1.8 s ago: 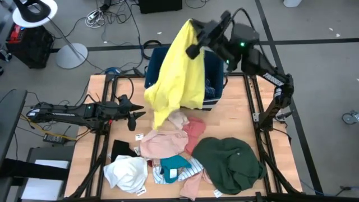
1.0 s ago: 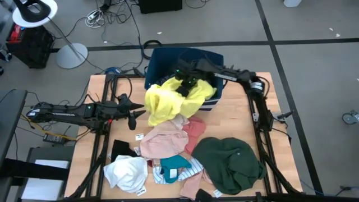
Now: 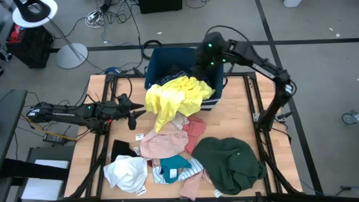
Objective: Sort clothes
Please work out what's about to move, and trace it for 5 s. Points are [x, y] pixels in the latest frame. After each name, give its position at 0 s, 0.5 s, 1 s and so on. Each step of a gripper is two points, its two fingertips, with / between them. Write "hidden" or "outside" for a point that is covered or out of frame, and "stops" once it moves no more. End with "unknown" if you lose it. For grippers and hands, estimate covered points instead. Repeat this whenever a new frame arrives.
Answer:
yellow shirt: [177, 99] [176, 100] [176, 101] [177, 96] [179, 94] [178, 94] [178, 94] [178, 94] [179, 94] [182, 93] [188, 89]
robot's right gripper: [190, 71]/[193, 66] [176, 91]/[177, 85] [172, 95]/[172, 93] [176, 71]/[176, 71] [190, 60]/[190, 60] [195, 86]/[195, 86] [197, 86]/[198, 85] [194, 71]/[196, 69] [178, 86]/[180, 82] [176, 98]/[179, 95] [183, 94]/[186, 91]

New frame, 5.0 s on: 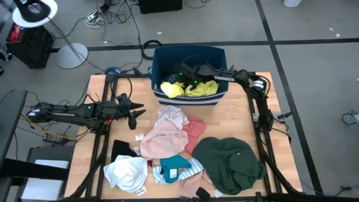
dark green sweater: [229, 163] [229, 163] [229, 163] [229, 163] [229, 163] [229, 163] [229, 163] [224, 145] [216, 125] [203, 108] [192, 75]
robot's left gripper: [144, 105]/[146, 110] [144, 105]/[146, 110] [145, 104]/[147, 109] [146, 105]/[148, 110] [147, 108]/[148, 113] [149, 110]/[151, 115] [155, 113]/[156, 118] stops
robot's right gripper: [183, 92]/[186, 89] [192, 73]/[195, 70] [205, 82]/[208, 78] [219, 113]/[221, 109] [233, 137]/[235, 133] [234, 143]/[236, 139] [234, 143]/[234, 143] [231, 128]/[231, 128] [221, 103]/[221, 103] [205, 80]/[205, 80] [196, 28]/[196, 28]

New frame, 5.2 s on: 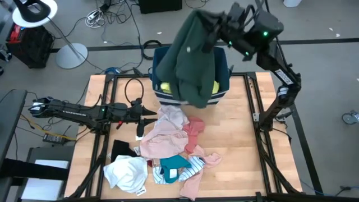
dark green sweater: [188, 62] [189, 70] [189, 76] stops
robot's left gripper: [157, 114]/[158, 120] [157, 114]/[157, 119] [157, 113]/[157, 119] [157, 113]/[157, 119] [157, 113]/[157, 119] [156, 112]/[157, 117] [155, 113]/[157, 118] [156, 115]/[157, 120] [146, 123]/[147, 129] [137, 140]/[139, 144] [152, 131]/[154, 136]
robot's right gripper: [199, 9]/[199, 9] [188, 16]/[188, 16] [193, 64]/[194, 64] [184, 87]/[187, 84] [183, 78]/[187, 75] [198, 68]/[202, 64] [212, 91]/[215, 85] [208, 115]/[209, 109] [206, 119]/[208, 114] stops

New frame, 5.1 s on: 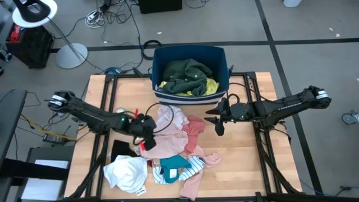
light pink garment: [164, 144] [164, 144] [163, 142] [165, 128] [175, 91] [183, 74] [183, 79] [181, 85] stops
robot's left gripper: [154, 130]/[156, 135] [160, 131]/[161, 136] [160, 134]/[160, 134] [162, 115]/[162, 115] [169, 64]/[169, 64] [177, 39]/[177, 39] [186, 67]/[186, 67] [189, 88]/[190, 90] [185, 79]/[187, 82] [176, 80]/[177, 84] [166, 108]/[168, 112]

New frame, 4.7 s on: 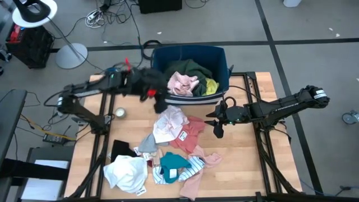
pale lilac garment: [171, 123] [171, 123] [171, 123] [171, 123] [171, 122] [176, 109] [179, 76] [178, 73] [175, 77] stops
robot's left gripper: [170, 89]/[172, 94] [166, 114]/[167, 118] [164, 114]/[165, 118] [167, 113]/[167, 117] [170, 116]/[170, 116] [178, 101]/[178, 101] [174, 52]/[174, 52] [175, 42]/[175, 42] [181, 72]/[183, 75] [182, 83]/[184, 87] [179, 75]/[182, 79]

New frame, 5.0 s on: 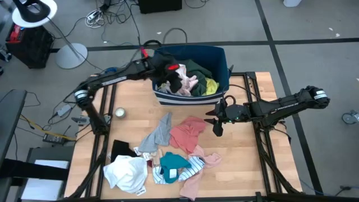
white garment: [127, 173] [127, 173] [127, 173] [127, 173] [127, 173] [133, 162] [148, 135] [162, 107] [176, 96] [188, 88] [199, 83]
robot's left gripper: [179, 75]/[182, 79] [162, 87]/[164, 93] [145, 124]/[147, 130] [135, 148]/[137, 153] [135, 156]/[137, 161] [138, 164]/[138, 164] [147, 146]/[147, 146] [162, 97]/[162, 97] [185, 58]/[185, 58] [204, 60]/[205, 60] [192, 83]/[194, 87]

